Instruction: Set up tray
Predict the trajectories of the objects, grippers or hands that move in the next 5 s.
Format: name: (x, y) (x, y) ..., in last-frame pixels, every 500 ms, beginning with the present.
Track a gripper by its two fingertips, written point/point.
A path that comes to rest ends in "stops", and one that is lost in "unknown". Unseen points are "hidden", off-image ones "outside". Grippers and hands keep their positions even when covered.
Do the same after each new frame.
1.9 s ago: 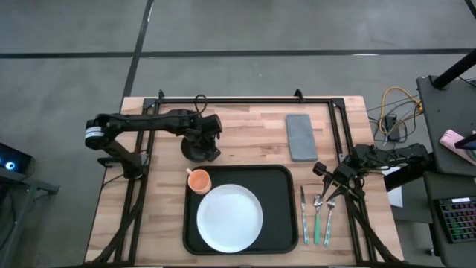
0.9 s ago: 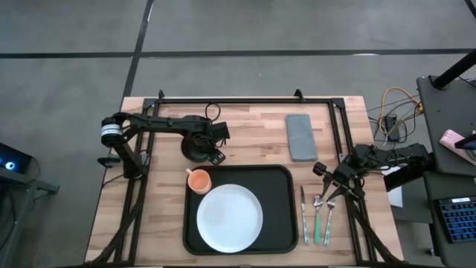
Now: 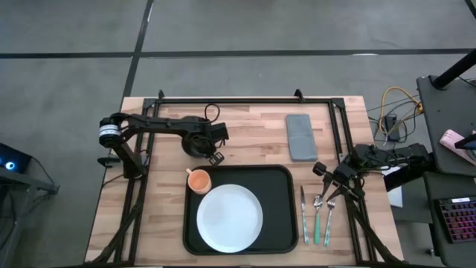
black bowl: (199, 143) (211, 142) (219, 155) (229, 171) (234, 185) (232, 197) (231, 208) (231, 211) (231, 213) stops
robot's left gripper: (211, 153)/(211, 153) (221, 151)/(221, 151) (220, 172)/(220, 172) (237, 194)/(237, 194) (232, 202)/(232, 202) (230, 221)/(230, 221) (235, 229)/(235, 229) (234, 233)/(234, 233) (235, 236)/(236, 237) (233, 235)/(234, 240) (238, 236)/(239, 245)

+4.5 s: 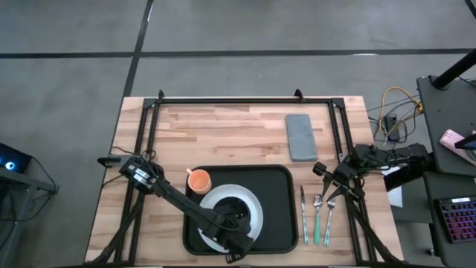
robot's left gripper: (233, 235)/(234, 240) (238, 236)/(239, 245) (251, 243)/(250, 253) (254, 240)/(252, 250) (258, 209)/(255, 218) (226, 157)/(224, 165) (204, 156)/(201, 163) (192, 155)/(188, 163) (180, 146)/(177, 154) (173, 147)/(169, 155) (178, 153)/(175, 161)
robot's right gripper: (326, 201)/(322, 198) (326, 201)/(323, 198) (326, 201)/(323, 198) (326, 201)/(322, 198) (326, 201)/(323, 199) (326, 201)/(322, 198) (326, 201)/(323, 199) (326, 201)/(322, 198) (326, 201)/(323, 198) (325, 200)/(322, 198) (319, 191)/(317, 189)

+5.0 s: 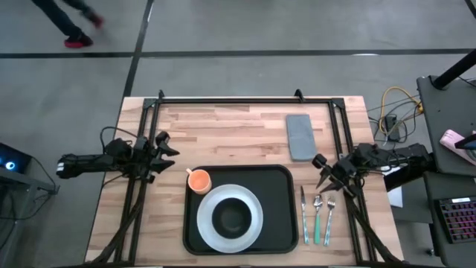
robot's left gripper: (178, 153)/(175, 161) (181, 155)/(179, 163) (187, 163)/(185, 170) stops
robot's right gripper: (319, 191)/(317, 189) (320, 186)/(317, 183) (318, 159)/(316, 157) (319, 135)/(317, 135) (319, 135)/(317, 135) (322, 134)/(320, 133) (330, 137)/(331, 137) (321, 146)/(327, 148) (301, 138)/(307, 141) (307, 131)/(313, 134) (311, 148)/(318, 150)

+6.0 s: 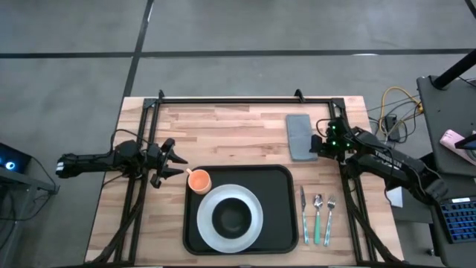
grey folded napkin: (301, 138) (301, 138) (301, 138) (299, 136) (296, 134) (292, 132) (287, 136) (281, 150) (277, 167) (277, 181) (276, 196)
robot's right gripper: (310, 152)/(317, 155) (311, 153)/(316, 155) (312, 155)/(315, 156) (312, 154)/(312, 154) (304, 146)/(304, 146) (297, 142)/(297, 142) (290, 141)/(290, 141) (283, 153)/(283, 153) (283, 177)/(283, 177) (286, 197)/(286, 197) (284, 216)/(284, 216)

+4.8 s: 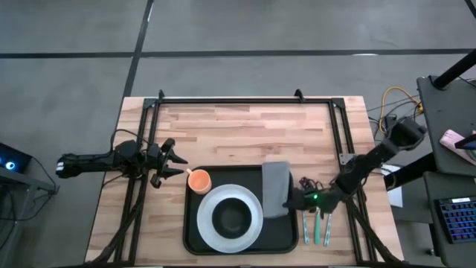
grey folded napkin: (276, 189) (276, 207) stops
robot's right gripper: (283, 206)/(283, 206) (286, 226)/(286, 226) (288, 225)/(288, 225) (290, 227)/(290, 227) (289, 228)/(289, 228) (289, 228)/(289, 228) (288, 229)/(290, 228) (291, 223)/(296, 223) (300, 208)/(306, 208) (305, 208)/(313, 208) (305, 206)/(312, 205)

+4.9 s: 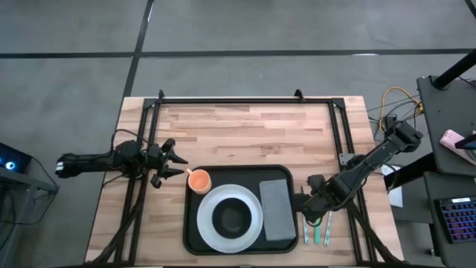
robot's right gripper: (307, 206)/(315, 205) (300, 216)/(306, 213) (305, 220)/(313, 216) (313, 217)/(325, 216) (308, 221)/(320, 220) (308, 220)/(320, 219) (305, 222)/(317, 221) (302, 219)/(313, 218) (302, 217)/(313, 216) (302, 222)/(312, 220) (300, 224)/(309, 222)

